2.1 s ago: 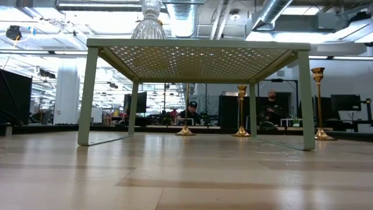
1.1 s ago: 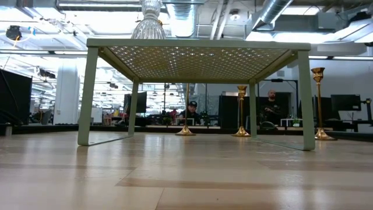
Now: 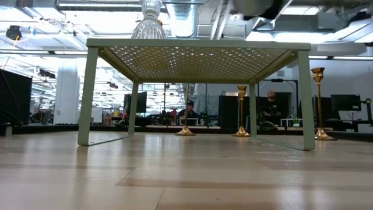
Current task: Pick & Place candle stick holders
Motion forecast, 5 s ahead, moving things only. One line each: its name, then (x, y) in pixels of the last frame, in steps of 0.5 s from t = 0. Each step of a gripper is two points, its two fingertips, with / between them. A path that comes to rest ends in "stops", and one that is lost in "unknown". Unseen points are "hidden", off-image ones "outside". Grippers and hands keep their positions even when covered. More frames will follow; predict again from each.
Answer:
gray tape roll: (253, 2) (222, 20) (197, 35) (197, 42) (196, 43) (196, 43) (195, 47) hidden hidden hidden hidden
robot's right gripper: outside/(246, 16) (200, 22)/(202, 42) (190, 39)/(194, 53) (189, 45)/(194, 57) (187, 44)/(192, 57) (186, 44)/(192, 58) (186, 44)/(193, 59) outside/(214, 12) outside outside outside

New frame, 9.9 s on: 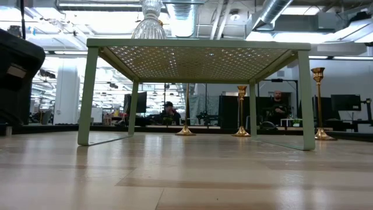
blue floral tape roll: hidden hidden hidden hidden (22, 1) (31, 53) (42, 119) (45, 145) stops
robot's left gripper: outside outside outside outside (26, 27)/outside outside outside outside outside outside outside
robot's right gripper: outside outside outside outside outside outside outside outside/(138, 31) (54, 28)/(109, 78) outside/(77, 104) (4, 107)/(80, 113)

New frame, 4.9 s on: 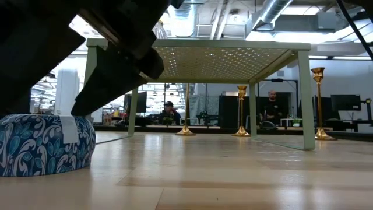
blue floral tape roll: (43, 145) (43, 146) (44, 147) (31, 113) (35, 25) hidden hidden hidden hidden hidden hidden
robot's right gripper: (4, 103)/(80, 111) outside/(80, 122) outside/(77, 152) outside/(66, 142) outside/(43, 47) outside outside outside outside outside outside

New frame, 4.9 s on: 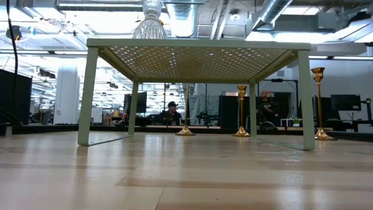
blue floral tape roll: hidden hidden hidden hidden hidden (221, 2) (226, 17) (226, 19) (219, 25) (208, 32) (205, 32)
robot's right gripper: outside outside outside outside outside (213, 6)/(221, 19) (217, 28)/(223, 35) (221, 36)/(224, 41) (224, 38)/(225, 44) (223, 37)/(224, 45) outside/(229, 16)

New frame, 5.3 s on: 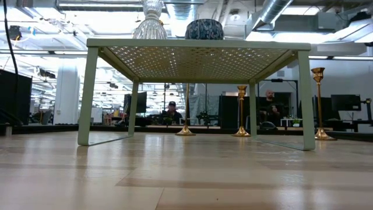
blue floral tape roll: (205, 32) (203, 32) (194, 32) (186, 34) stops
robot's right gripper: outside outside/(241, 0) (215, 31)/(215, 31) (212, 19)/(212, 19) outside (287, 28)/(302, 32) (253, 40)/(265, 44) (236, 78)/(247, 81) (233, 89)/(244, 91) (238, 92)/(246, 94) (239, 93)/(244, 93)

